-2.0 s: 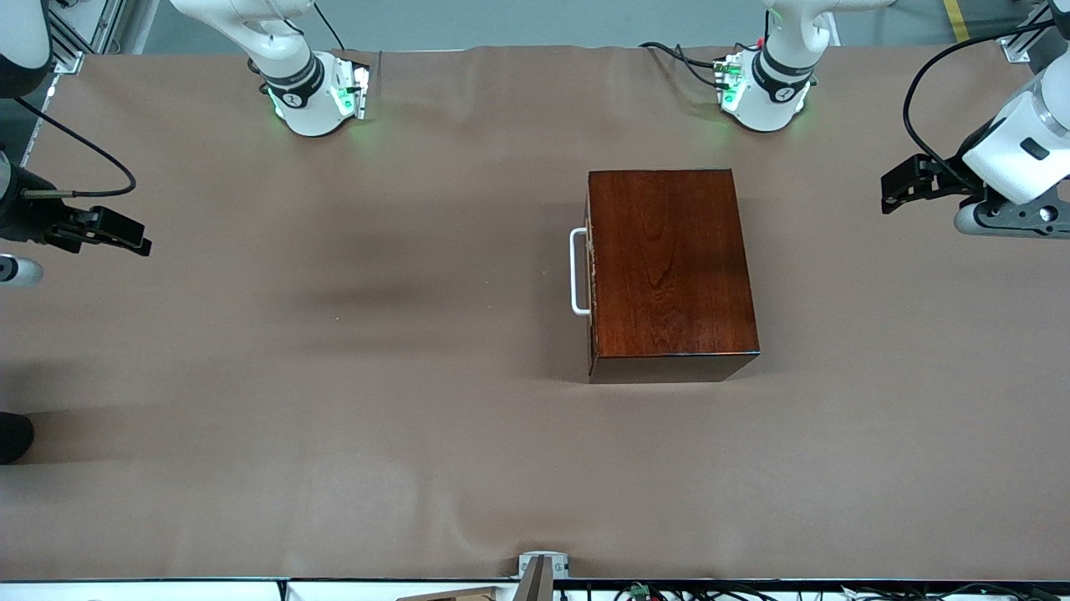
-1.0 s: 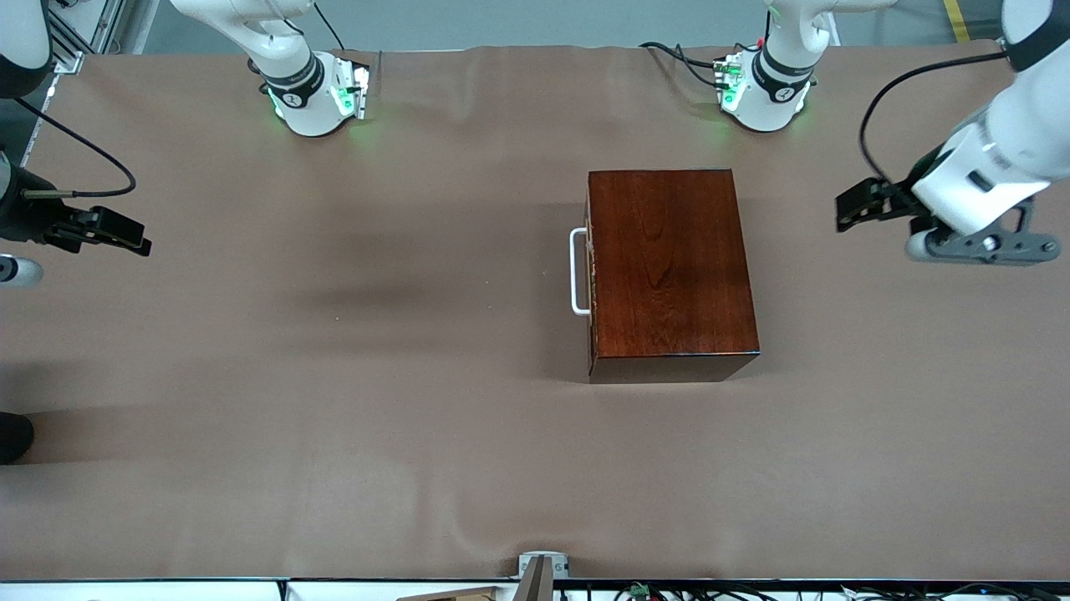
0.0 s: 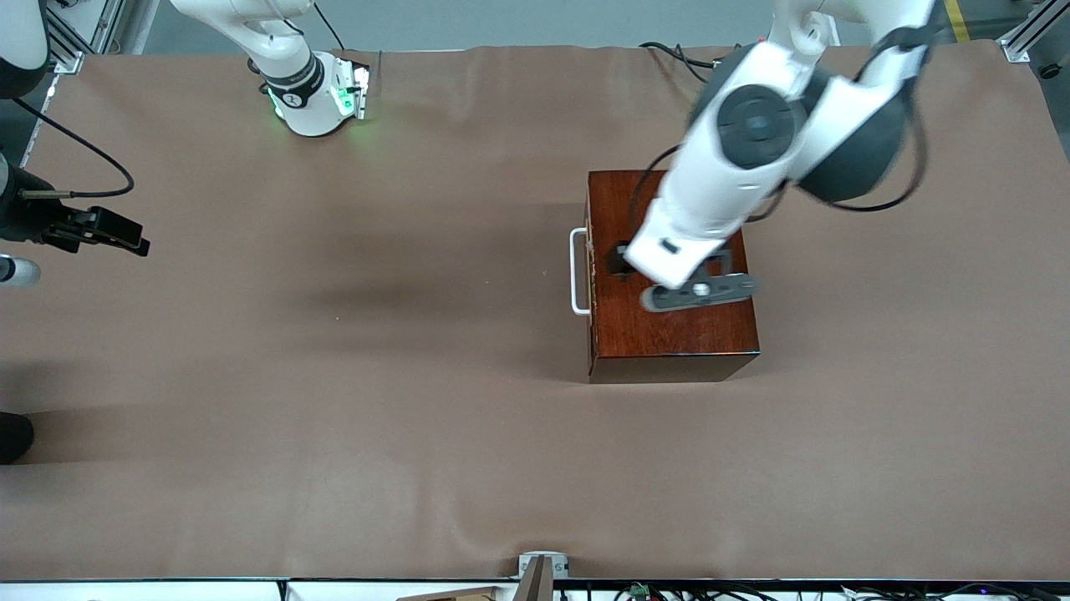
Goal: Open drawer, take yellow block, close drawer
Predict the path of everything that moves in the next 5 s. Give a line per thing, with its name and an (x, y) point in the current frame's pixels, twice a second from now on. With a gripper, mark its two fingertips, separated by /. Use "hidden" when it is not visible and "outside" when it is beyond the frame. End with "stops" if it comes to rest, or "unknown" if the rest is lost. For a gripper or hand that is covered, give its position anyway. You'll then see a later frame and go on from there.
wooden drawer with white handle: (662, 275) (662, 275) (662, 275) (662, 275) (662, 275) (638, 275) (629, 275) (625, 275) (608, 275) (590, 275) (574, 275)
yellow block: hidden hidden hidden hidden hidden (604, 314) (601, 314) (597, 314) (576, 314) (554, 314) (533, 314)
robot's left gripper: (625, 275)/(684, 268) (522, 281)/(576, 274) (513, 272)/(560, 265) (533, 277)/(577, 268) (528, 280)/(573, 271) (503, 281)/(548, 271) (494, 282)/(540, 273) (490, 282)/(536, 275) (475, 275)/(521, 272) (457, 272)/(503, 272) (438, 271)/(485, 273)

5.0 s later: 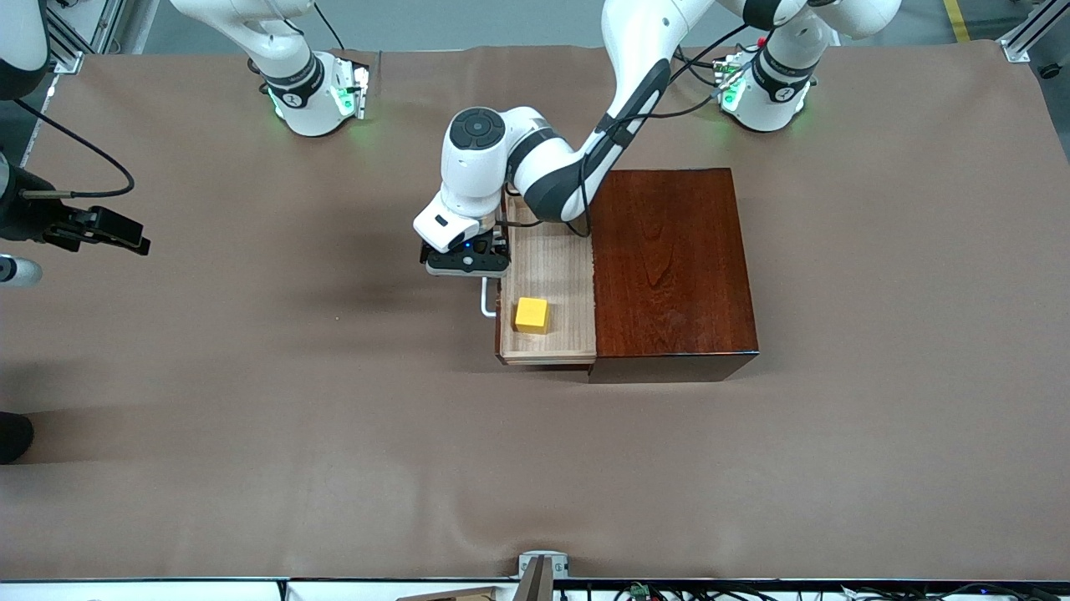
yellow block: (532, 314) (530, 316) (530, 316) (530, 316) (530, 316) (530, 316) (530, 316) (530, 316) (530, 311) (493, 289) (363, 290)
robot's left gripper: (438, 271)/(485, 273) (420, 272)/(470, 275) (497, 319)/(552, 309) (651, 357)/(704, 335) (811, 345)/(865, 324) (892, 288)/(954, 281) (904, 223)/(974, 229) (904, 208)/(975, 216) (910, 209)/(981, 216) (904, 211)/(975, 217) (900, 215)/(971, 221)
robot's right gripper: (81, 245)/(145, 248) (81, 245)/(144, 249) (86, 243)/(146, 253) (228, 225)/(267, 264) (421, 221)/(435, 275) (524, 269)/(524, 319) (523, 288)/(523, 336) (525, 294)/(524, 340) (535, 303)/(535, 332) (516, 271)/(517, 302) (357, 259)/(374, 290)

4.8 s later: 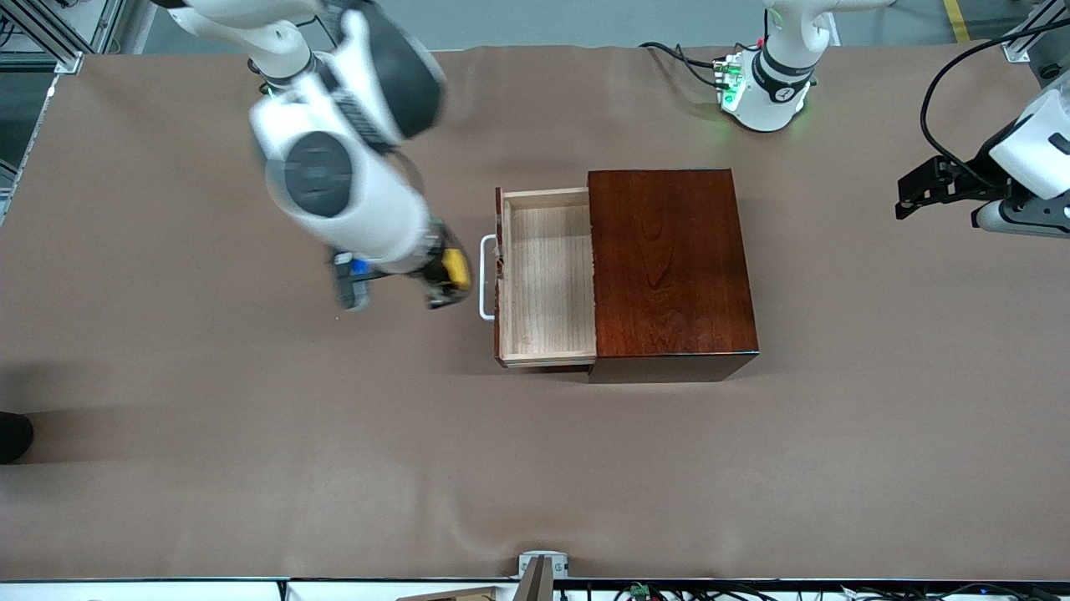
yellow block: (450, 270) (271, 311) (118, 352) (71, 392) (81, 429) (88, 436) (94, 425) (99, 414) stops
robot's left gripper: (900, 214)/(971, 221) (901, 215)/(972, 222) (901, 215)/(972, 222) (894, 217)/(964, 225) (744, 249)/(808, 246) (588, 245)/(642, 231) (505, 253)/(548, 226) (465, 266)/(489, 228) (473, 286)/(480, 244) (489, 282)/(492, 239) (510, 285)/(508, 241)
robot's right gripper: (450, 255)/(458, 288) (250, 287)/(275, 311) (90, 342)/(122, 350) (59, 384)/(90, 385) (63, 424)/(94, 423) (72, 428)/(102, 428) (83, 411)/(111, 411) (84, 408)/(112, 408) (78, 407)/(115, 407) (54, 394)/(102, 394) (19, 340)/(73, 347)

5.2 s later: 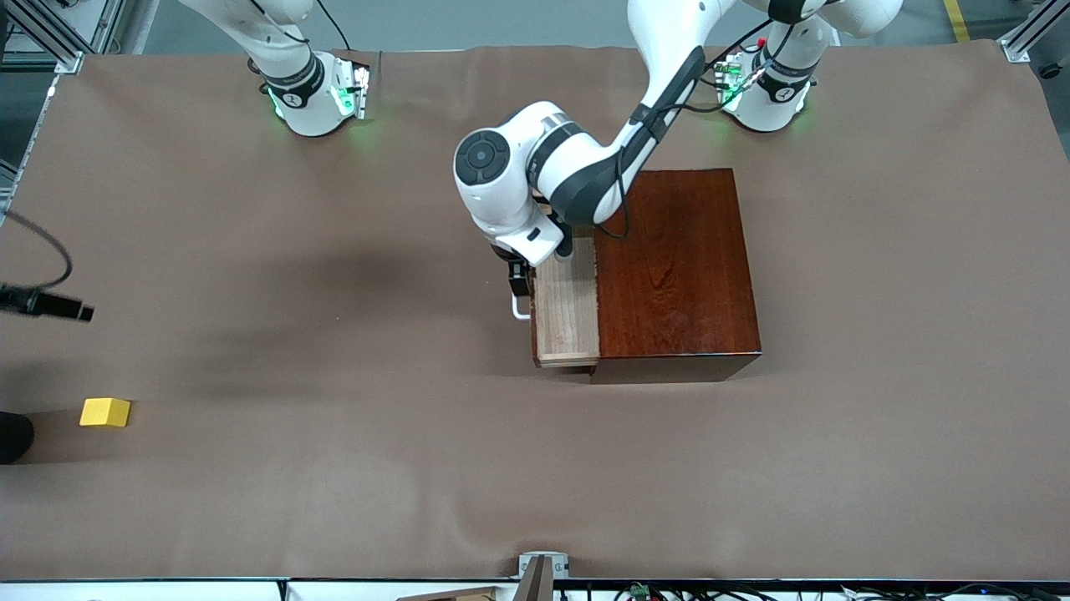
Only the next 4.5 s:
wooden drawer with white handle: (605, 277) (643, 275) (662, 275) stops
robot's left gripper: (525, 285)/(523, 240) (567, 287)/(563, 242) (591, 290)/(587, 246) (590, 291)/(585, 246) (611, 304)/(606, 254) (749, 367)/(746, 307) (868, 342)/(874, 281) (921, 298)/(939, 243) (900, 271)/(944, 234) (885, 237)/(951, 227)
robot's right gripper: (31, 307)/(88, 315) (76, 267)/(140, 267) (71, 264)/(136, 263) (64, 261)/(131, 260) (60, 256)/(127, 256) (60, 251)/(127, 251) (55, 251)/(122, 251) stops

